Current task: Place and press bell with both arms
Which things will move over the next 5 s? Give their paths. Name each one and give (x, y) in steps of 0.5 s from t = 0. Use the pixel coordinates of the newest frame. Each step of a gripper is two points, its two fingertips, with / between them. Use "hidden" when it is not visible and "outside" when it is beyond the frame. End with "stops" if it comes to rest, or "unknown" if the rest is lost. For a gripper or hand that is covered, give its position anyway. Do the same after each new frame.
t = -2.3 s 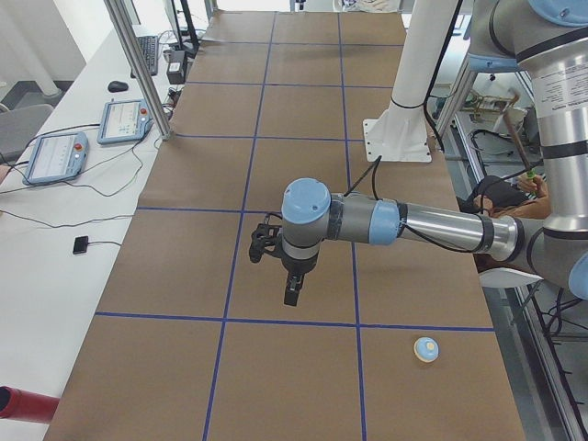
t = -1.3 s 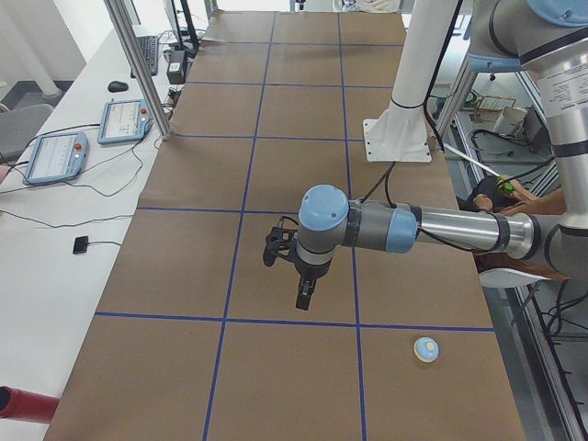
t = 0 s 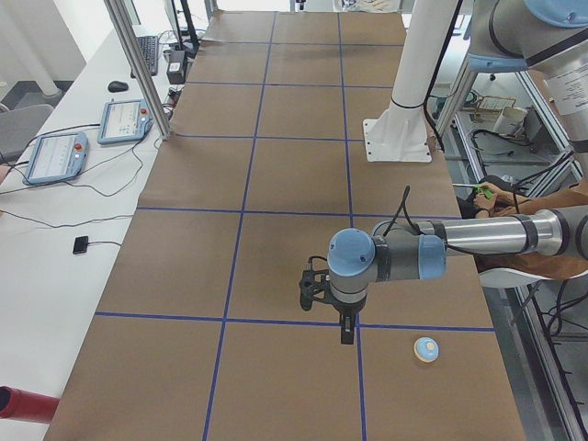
robot's left gripper: (342, 334)/(344, 300) (374, 349)/(372, 315) (388, 352)/(388, 319) (393, 367)/(394, 335) (393, 357)/(392, 326) (408, 356)/(404, 325) (413, 354)/(409, 324) (411, 359)/(409, 329) (412, 360)/(411, 330) (414, 359)/(414, 330) (415, 359)/(417, 330)

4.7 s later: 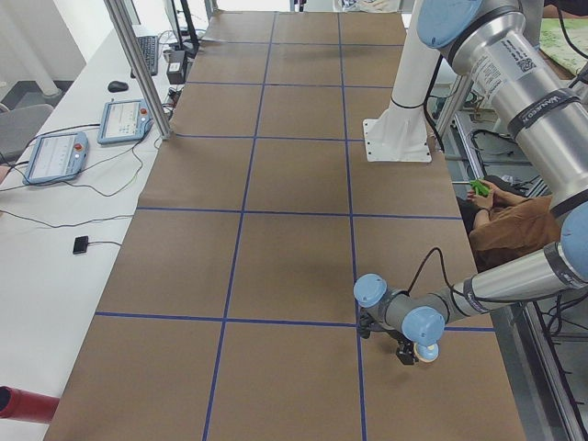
robot's left gripper: (415, 359)/(415, 330) (416, 360)/(418, 330) (419, 359)/(421, 330) (422, 362)/(424, 333) (420, 361)/(423, 332) (421, 362)/(424, 333) (423, 363)/(426, 335) (425, 361)/(427, 336) (431, 353)/(432, 332) (422, 323)/(423, 303) (412, 283)/(411, 264)

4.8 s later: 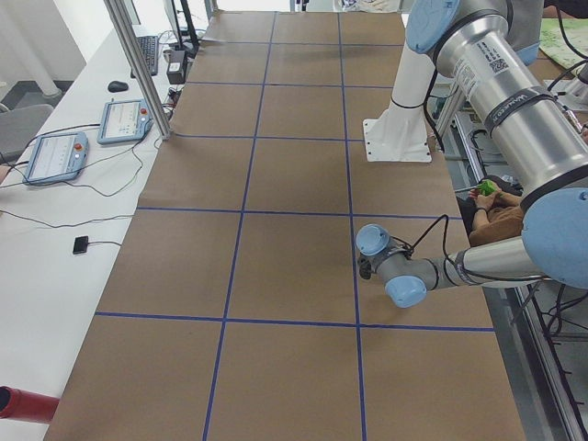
robot's left gripper: (413, 292)/(413, 272) (404, 266)/(404, 248) (378, 240)/(379, 223) (349, 212)/(349, 194) (325, 180)/(325, 164) (306, 142)/(305, 129) (295, 129)/(291, 120) (295, 136)/(289, 128) (295, 137)/(290, 129) (298, 138)/(293, 130) (300, 139)/(294, 131)

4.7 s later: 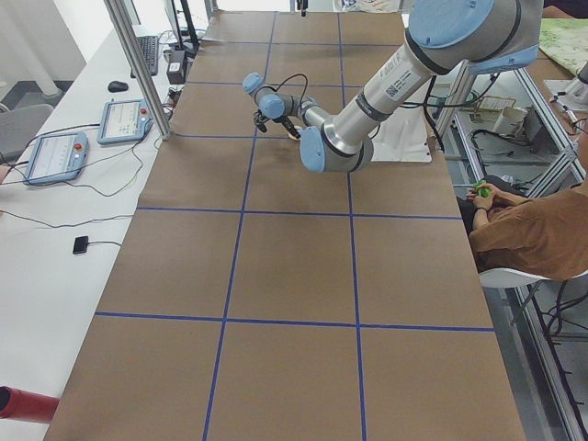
robot's left gripper: (299, 138)/(294, 130) (300, 139)/(294, 132) (299, 140)/(294, 132) (299, 142)/(292, 131) (292, 131)/(284, 118) (283, 143)/(277, 125) (277, 190)/(276, 168) (275, 239)/(281, 215) (278, 261)/(285, 236) stops
robot's right gripper: (303, 17)/(299, 11) (303, 17)/(299, 11) (303, 17)/(299, 11) (303, 17)/(299, 11) (296, 18)/(292, 12) (285, 30)/(282, 24) (282, 54)/(283, 48) (293, 88)/(295, 82) (298, 110)/(298, 109) (295, 123)/(295, 123) (294, 130)/(294, 130)

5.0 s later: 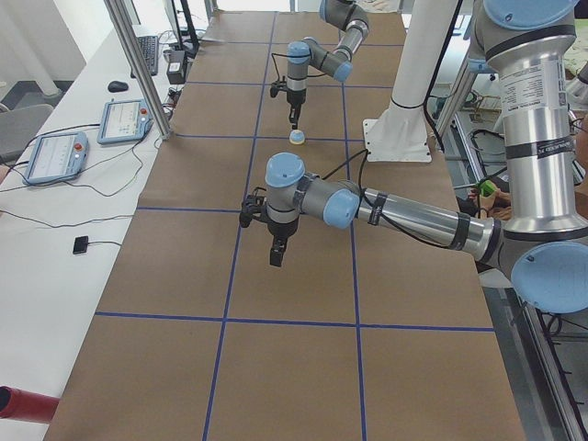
robot's left gripper: (278, 265)/(285, 239) (277, 265)/(285, 239) (277, 264)/(285, 238) (277, 264)/(285, 238) (277, 264)/(285, 238) (283, 271)/(291, 245) (293, 280)/(301, 253) (301, 294)/(311, 265) (301, 296)/(308, 265) (303, 303)/(306, 270) (303, 303)/(306, 270)
robot's right gripper: (294, 130)/(294, 130) (297, 132)/(297, 132) (298, 132)/(298, 132) (298, 133)/(298, 133) (292, 113)/(292, 113) (291, 77)/(291, 77) (293, 39)/(293, 39) (300, 17)/(299, 13) (306, 10)/(304, 3) (306, 12)/(305, 5) (307, 18)/(305, 11)

